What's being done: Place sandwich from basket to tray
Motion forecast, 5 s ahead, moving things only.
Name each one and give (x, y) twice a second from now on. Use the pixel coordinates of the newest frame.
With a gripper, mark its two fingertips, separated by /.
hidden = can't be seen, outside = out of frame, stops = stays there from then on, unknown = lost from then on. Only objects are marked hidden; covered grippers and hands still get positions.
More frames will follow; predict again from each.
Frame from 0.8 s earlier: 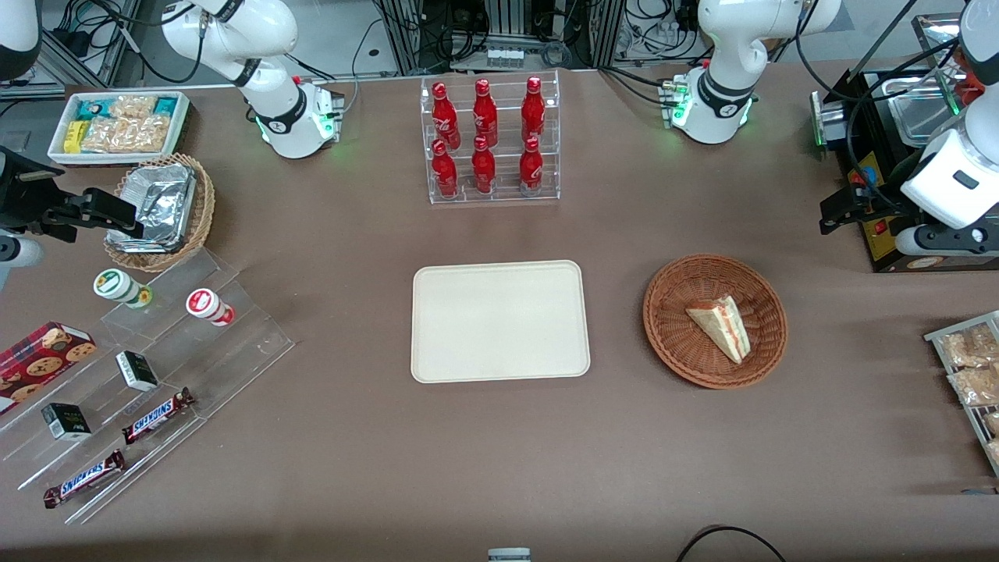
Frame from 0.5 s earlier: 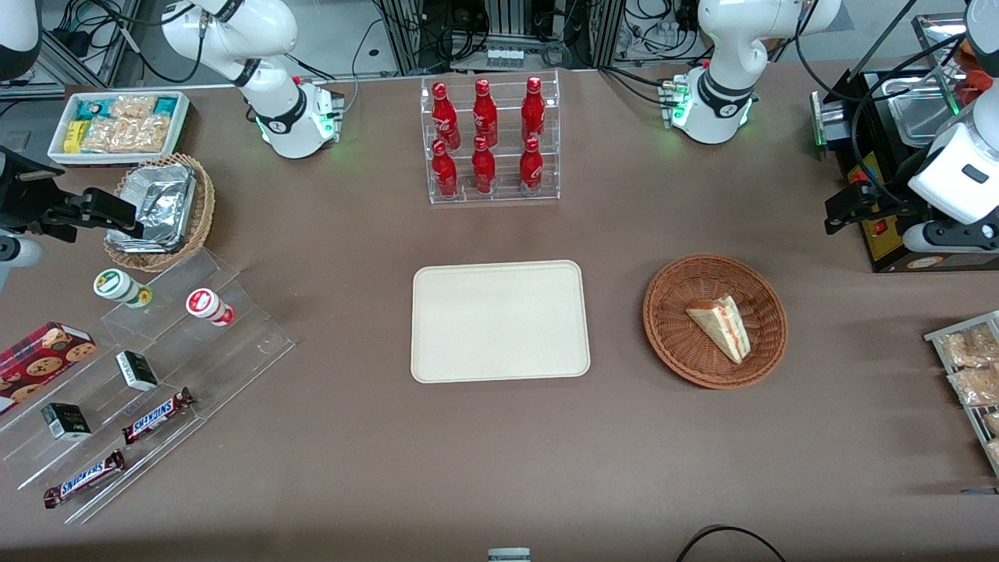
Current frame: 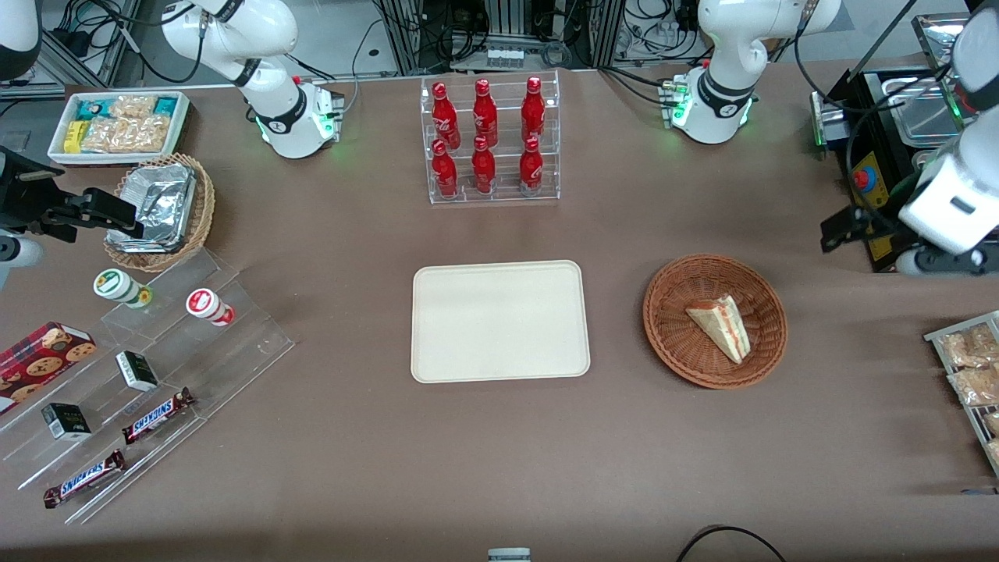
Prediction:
triangular sandwich: (720, 326) (720, 326) (720, 326) (720, 326) (720, 326) (712, 325) (656, 318) (601, 311) (555, 307) (529, 310) (504, 313)
gripper: (825, 249)/(888, 247) (789, 313)/(834, 291) (729, 320)/(764, 293) (720, 324)/(753, 298) (713, 325)/(744, 300) (712, 324)/(733, 307) (707, 322)/(717, 316) (631, 293)/(640, 290) (532, 277)/(541, 276) (496, 292)/(504, 292) (495, 299)/(502, 298)

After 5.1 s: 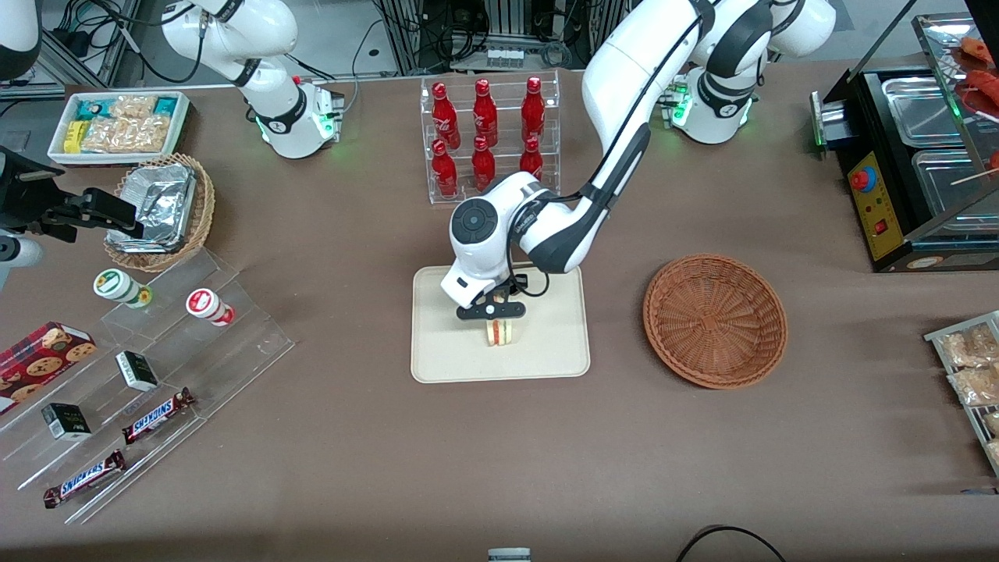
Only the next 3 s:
gripper: (493, 299)/(502, 298) (474, 301)/(510, 298) (494, 288)/(542, 278) (615, 291)/(667, 270) (706, 266)/(764, 250) (794, 235)/(858, 230) (792, 242)/(855, 238)

